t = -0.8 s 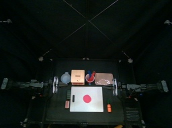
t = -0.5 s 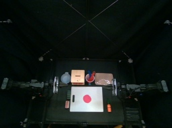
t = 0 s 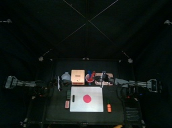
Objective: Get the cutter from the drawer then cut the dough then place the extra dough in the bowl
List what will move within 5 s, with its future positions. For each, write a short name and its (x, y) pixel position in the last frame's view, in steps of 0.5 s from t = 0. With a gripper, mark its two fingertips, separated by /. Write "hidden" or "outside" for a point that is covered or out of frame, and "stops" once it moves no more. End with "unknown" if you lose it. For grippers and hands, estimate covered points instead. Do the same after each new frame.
wooden drawer with red front: (78, 79) (78, 79) (78, 79) (78, 79) (78, 79) (78, 79) (78, 79) (78, 79) (78, 79) (78, 81) (78, 82)
left gripper: (72, 83)/(72, 81) (72, 83)/(72, 82) (72, 84)/(72, 83) (73, 85)/(73, 84) (76, 86)/(75, 85) (78, 86)/(77, 85) (78, 86)/(77, 84) (79, 85)/(78, 84) (79, 86)/(78, 85) (79, 87)/(78, 87) (79, 89)/(79, 88)
right gripper: (93, 78)/(93, 79) (87, 78)/(87, 78) (81, 77)/(81, 78) (77, 77)/(77, 78) stops

